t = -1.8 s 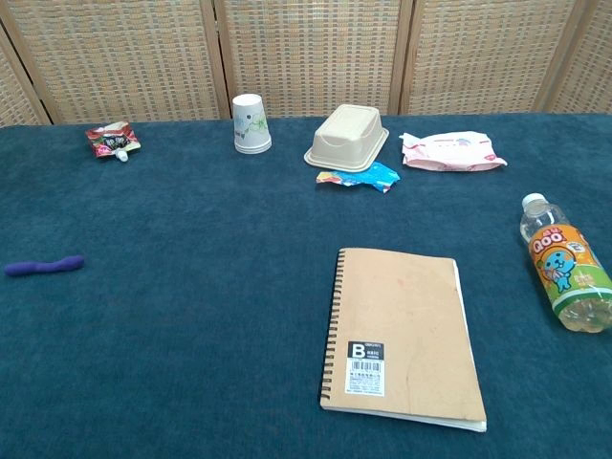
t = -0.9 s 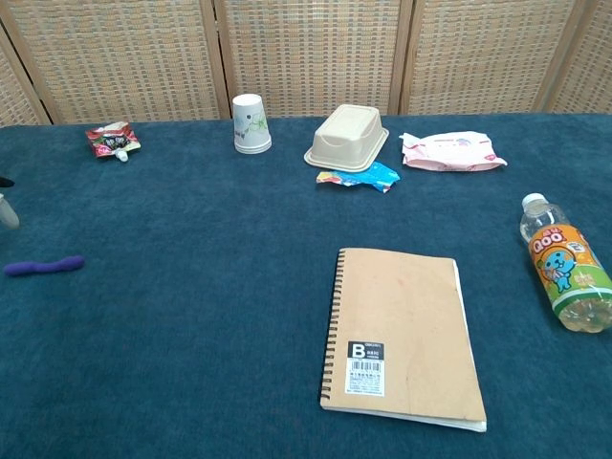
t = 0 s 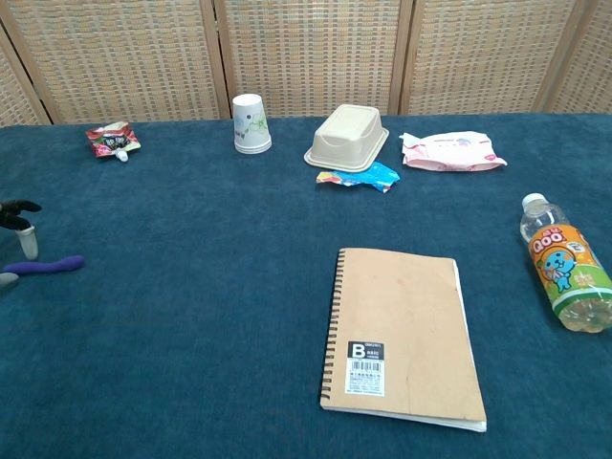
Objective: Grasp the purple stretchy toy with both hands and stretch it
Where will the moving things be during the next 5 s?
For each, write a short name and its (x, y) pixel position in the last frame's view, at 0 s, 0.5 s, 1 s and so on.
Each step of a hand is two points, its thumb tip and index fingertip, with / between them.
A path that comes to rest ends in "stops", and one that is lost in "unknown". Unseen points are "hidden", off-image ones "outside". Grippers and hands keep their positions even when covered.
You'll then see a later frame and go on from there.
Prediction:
purple stretchy toy: (45, 267) (45, 267) (44, 266) (45, 258) (52, 232) (100, 142) (216, 103) (314, 113) (358, 114) (366, 117) (366, 123)
left robot hand: (15, 276)/(32, 257) (14, 273)/(26, 259) (15, 274)/(24, 263) (16, 263)/(24, 255) (25, 238)/(33, 232) (84, 167)/(94, 158) (204, 137)/(211, 127) (292, 145)/(299, 136) (333, 147)/(336, 135) (340, 150)/(341, 137) (343, 156)/(344, 144)
right robot hand: outside outside outside outside outside outside outside (560, 126)/(533, 66) (466, 125)/(446, 76) (414, 128)/(405, 89) (396, 118)/(393, 87)

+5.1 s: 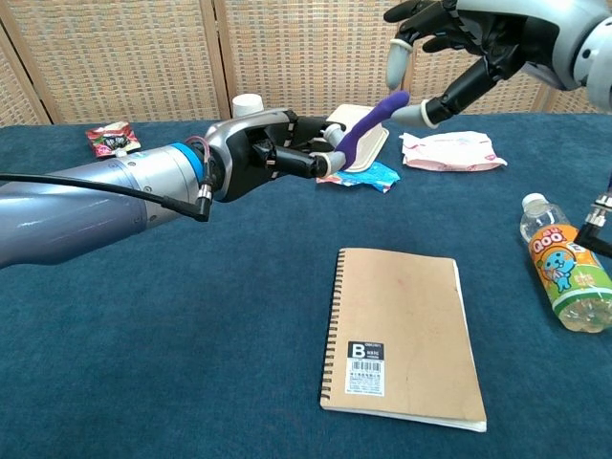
purple stretchy toy: (366, 124) (367, 125) (369, 123) (368, 120) (368, 120) (364, 113) (352, 93) (337, 81) (323, 81) (318, 105) hidden
left robot hand: (344, 158)/(345, 145) (345, 161)/(346, 148) (346, 162)/(347, 149) (343, 157)/(344, 144) (328, 143)/(331, 132) (266, 122)/(272, 116) (195, 105)/(204, 103) outside outside outside outside
right robot hand: (393, 116)/(391, 86) (389, 116)/(392, 94) (388, 114)/(394, 97) (389, 113)/(399, 101) (397, 115)/(406, 103) (444, 112)/(454, 100) (500, 106)/(510, 96) outside outside outside outside

